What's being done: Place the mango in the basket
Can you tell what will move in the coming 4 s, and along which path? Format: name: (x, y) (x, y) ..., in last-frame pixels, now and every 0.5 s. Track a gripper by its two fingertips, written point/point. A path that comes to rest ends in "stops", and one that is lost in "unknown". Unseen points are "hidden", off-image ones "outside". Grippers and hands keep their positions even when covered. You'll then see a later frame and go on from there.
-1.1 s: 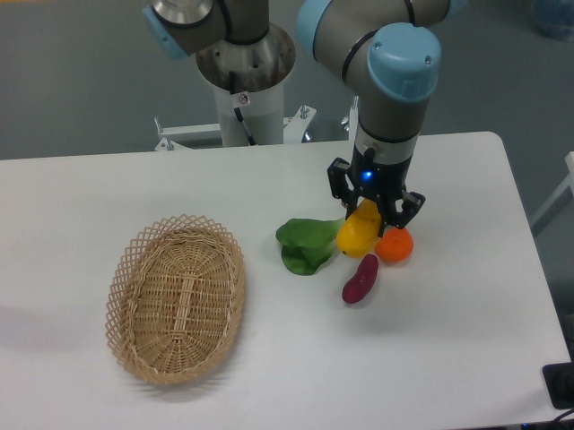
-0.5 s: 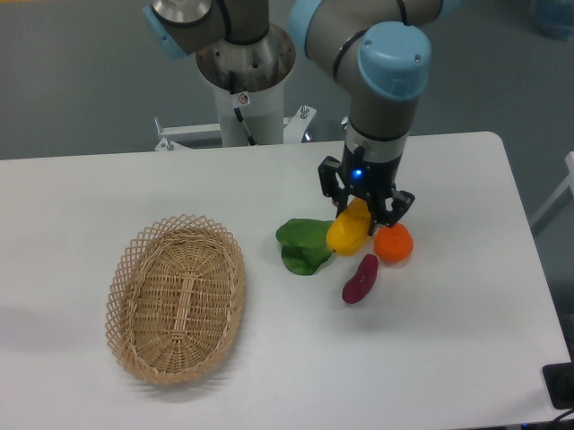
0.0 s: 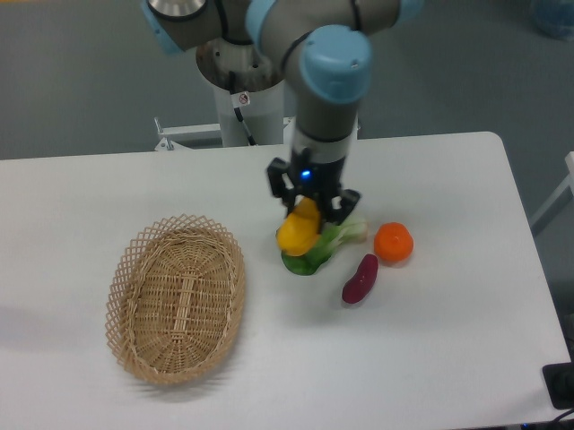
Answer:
yellow mango: (300, 224) (227, 269) (179, 295) (159, 302) stops
gripper: (316, 227)/(294, 217) (237, 266)/(215, 260) (191, 303)/(168, 296) (174, 305)/(149, 296) (173, 307)/(141, 295) (186, 311)/(140, 295) (243, 313)/(192, 299) (314, 286)/(262, 270) (381, 252)/(329, 230)

